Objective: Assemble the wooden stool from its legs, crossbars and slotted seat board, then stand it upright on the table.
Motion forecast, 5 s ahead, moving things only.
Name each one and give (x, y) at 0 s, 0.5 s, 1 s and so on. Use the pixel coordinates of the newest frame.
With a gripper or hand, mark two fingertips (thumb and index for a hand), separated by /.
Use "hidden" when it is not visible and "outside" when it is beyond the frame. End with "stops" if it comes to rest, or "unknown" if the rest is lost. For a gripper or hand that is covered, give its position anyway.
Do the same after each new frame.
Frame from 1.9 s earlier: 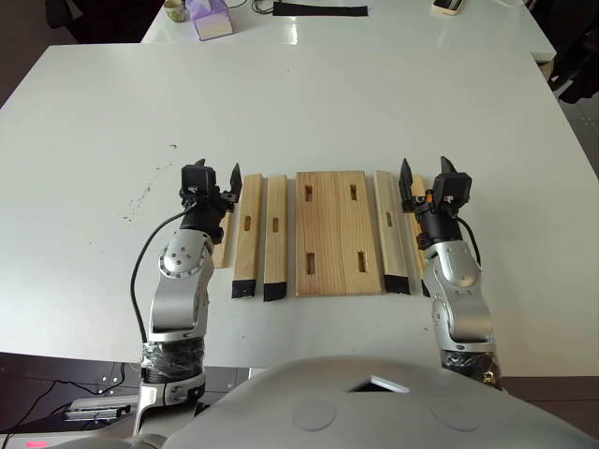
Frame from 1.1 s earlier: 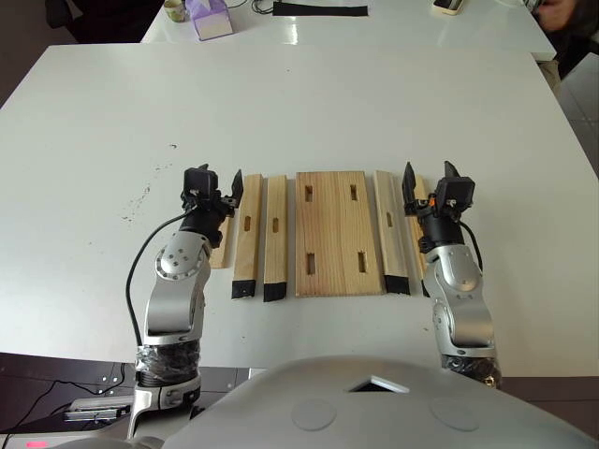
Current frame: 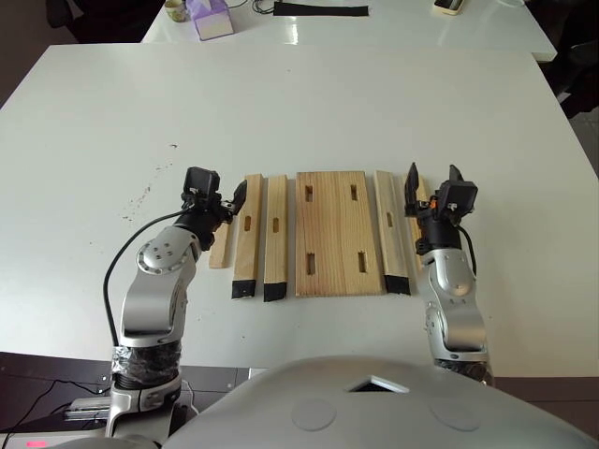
short wooden crossbar: (221, 234) (221, 234) (221, 234) (219, 234) (202, 197) (236, 122) (342, 84) (405, 139) (406, 139) (403, 163) (403, 160)
left gripper: (214, 173)/(246, 180) (202, 192)/(234, 201) (200, 219)/(232, 230) (205, 242)/(229, 250) (191, 208)/(211, 212) (223, 132)/(241, 138) (313, 93)/(328, 111) (360, 151)/(367, 177) (362, 152)/(370, 177) (362, 170)/(369, 195) (365, 161)/(371, 185)
right gripper: (414, 162)/(451, 165) (422, 171)/(460, 175) (426, 177)/(465, 181) (428, 180)/(466, 184) (440, 170)/(481, 175) (443, 135)/(479, 130) (429, 121)/(432, 86) (406, 175)/(384, 117) (386, 182)/(379, 137) (388, 159)/(385, 138) (388, 159)/(386, 138)
human hand: outside (461, 1)/(456, 5) (458, 7)/(451, 15) (455, 13)/(446, 24) (457, 14)/(447, 25) (457, 12)/(447, 23) (468, 6)/(463, 16) (478, 5)/(478, 14) (465, 9)/(461, 19) outside outside

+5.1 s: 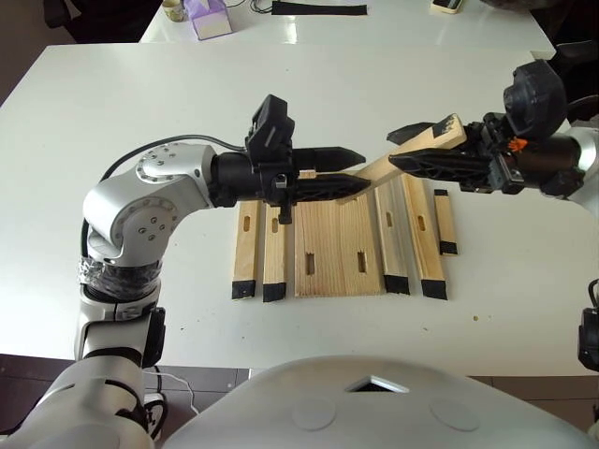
short wooden crossbar: (402, 160) (447, 181) (444, 207) (445, 214) (441, 209) (439, 210) (442, 211) (440, 211) stops
left gripper: (366, 159)/(372, 182) (314, 129)/(329, 151) (315, 148)/(329, 168) (319, 155)/(332, 177) (327, 162)/(339, 185) (330, 167)/(342, 190) (331, 167)/(343, 190) (330, 164)/(343, 187) (329, 162)/(342, 184) (329, 158)/(342, 181) (321, 149)/(334, 171)
right gripper: (388, 159)/(387, 138) (432, 187)/(436, 167) (431, 214)/(431, 194) (430, 222)/(432, 203) (425, 215)/(425, 198) (421, 219)/(422, 201) (422, 223)/(424, 205) (414, 199)/(420, 178) (406, 175)/(416, 150) (398, 165)/(409, 139) (389, 167)/(398, 139)
human hand: outside (456, 17)/(446, 28) (455, 17)/(446, 28) (473, 7)/(473, 22) outside (455, 20)/(445, 30) (457, 25)/(446, 35) (456, 21)/(446, 32) (455, 17)/(446, 29) stops

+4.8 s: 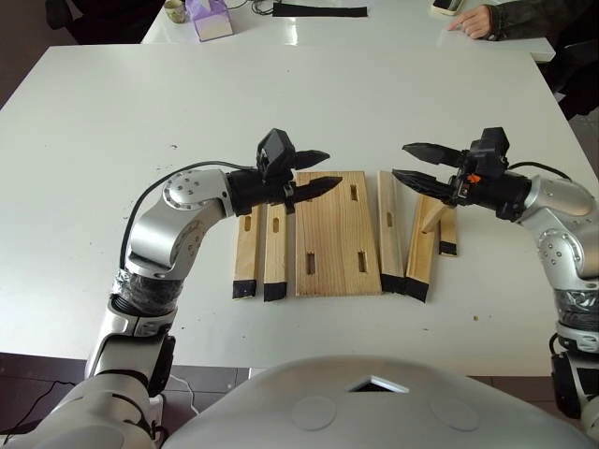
left gripper: (330, 155)/(343, 178) (307, 140)/(322, 161) (305, 139)/(320, 158) (303, 137)/(318, 156) (305, 138)/(319, 158) (309, 142)/(323, 162) (311, 148)/(325, 169) (305, 159)/(320, 178) (295, 165)/(314, 180) stops
right gripper: (392, 171)/(402, 147) (384, 162)/(390, 128) (395, 231)/(401, 203) (407, 285)/(412, 261) (405, 270)/(410, 245) (400, 273)/(404, 247) (407, 275)/(411, 249) (410, 266)/(423, 241) (421, 258)/(447, 237) (429, 264)/(457, 247) (426, 275)/(455, 261)
human hand: (458, 18)/(448, 29) (461, 15)/(453, 26) (464, 7)/(460, 14) (465, 0)/(465, 5) (450, 10)/(442, 22) (451, 11)/(443, 21) outside (455, 16)/(447, 26) stops

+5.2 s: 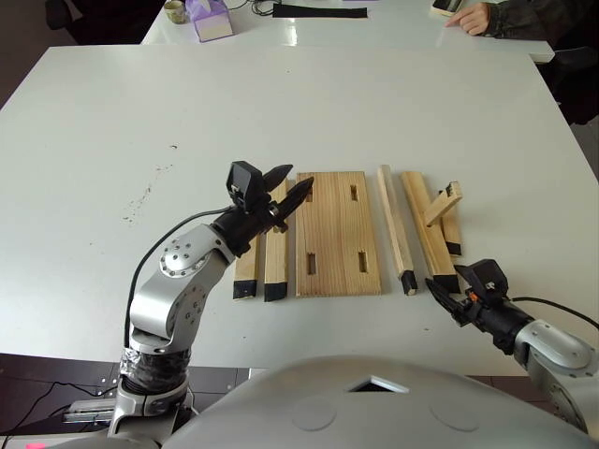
short wooden crossbar: (443, 204) (443, 204) (441, 202) (449, 171) (475, 83) (488, 28) (472, 58) (456, 89) (410, 153) (343, 239) (342, 239)
slotted wooden leg: (429, 231) (429, 231) (424, 229) (422, 199) (416, 122) (395, 82) (372, 113) (349, 144) (312, 188) (267, 241) (268, 239)
left gripper: (293, 165)/(314, 177) (299, 162)/(318, 174) (300, 162)/(321, 174) (293, 154)/(314, 164) (299, 115)/(319, 131) (331, 87)/(347, 114) (345, 111)/(359, 139) (359, 136)/(371, 165) (337, 179)/(345, 210) (289, 233)/(294, 268) (289, 230)/(293, 264)
right gripper: (425, 278)/(454, 265) (421, 266)/(450, 253) (422, 256)/(448, 245) (422, 227)/(447, 216) (428, 175)/(450, 155) (432, 159)/(447, 127) (419, 184)/(429, 149) (406, 208)/(411, 171) (427, 201)/(434, 168) (472, 174)/(484, 148) (464, 177)/(477, 151)

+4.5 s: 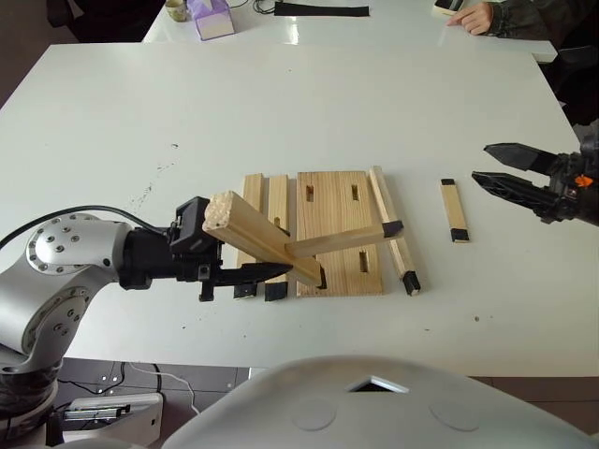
slotted wooden leg: (247, 236) (247, 236) (247, 236) (247, 236) (247, 236) (247, 236) (247, 236) (247, 236) (246, 235) (242, 232) (246, 216)
slotted wooden seat board: (337, 233) (338, 233) (338, 232) (339, 232) (337, 233) (337, 231) (336, 226) (334, 215) stops
slotted wooden leg: (267, 241) (268, 239) (269, 237) (270, 235) (274, 239) (276, 239) (278, 236) (283, 230) stops
left gripper: (289, 233)/(294, 268) (289, 230)/(293, 264) (289, 227)/(292, 260) (289, 225)/(292, 258) (292, 229)/(295, 261) (294, 230)/(297, 261) (288, 223)/(292, 256) (262, 209)/(274, 246) (255, 235)/(279, 256) (231, 243)/(257, 259) (218, 234)/(246, 249)
right gripper: (472, 174)/(484, 148) (464, 177)/(477, 151) (456, 179)/(469, 154) (448, 181)/(462, 156) (443, 181)/(455, 155) (437, 184)/(448, 158) (432, 189)/(443, 163) (433, 197)/(445, 170) (448, 214)/(464, 189) (444, 221)/(461, 198) (444, 215)/(458, 192)

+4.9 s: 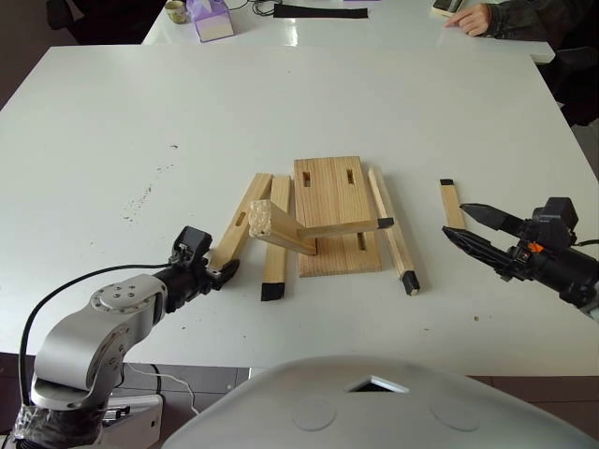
slotted wooden leg: (239, 230) (275, 157) (312, 84) (348, 11) (391, 35) (411, 65) (416, 82) (412, 30) (437, 146) (433, 175) (432, 196)
slotted wooden leg: (276, 238) (276, 238) (275, 238) (275, 239) (275, 239) (275, 239) (275, 239) (275, 239) (275, 239) (273, 233) (270, 227)
pale wooden leg: (393, 230) (393, 230) (393, 230) (393, 230) (393, 230) (393, 230) (393, 230) (393, 230) (393, 230) (404, 230) (410, 229)
left gripper: (212, 249)/(240, 261) (242, 175)/(271, 201) (272, 100)/(302, 142) (301, 26)/(333, 82) (314, 77)/(345, 128) (323, 107)/(348, 158) (325, 118)/(349, 169) (291, 9)/(317, 45) (259, 191)/(263, 230) (262, 204)/(268, 238) (260, 212)/(267, 242)
right gripper: (442, 227)/(460, 206) (454, 167)/(453, 137) (465, 107)/(446, 69) (477, 47)/(440, 0) (463, 43)/(446, 16) (428, 50)/(407, 9) (415, 79)/(395, 27) (417, 8)/(412, 0) (408, 164)/(416, 136) (407, 192)/(412, 165) (406, 214)/(410, 186)
human hand: (454, 15)/(445, 25) outside outside outside outside outside outside outside (479, 31)/(467, 43) stops

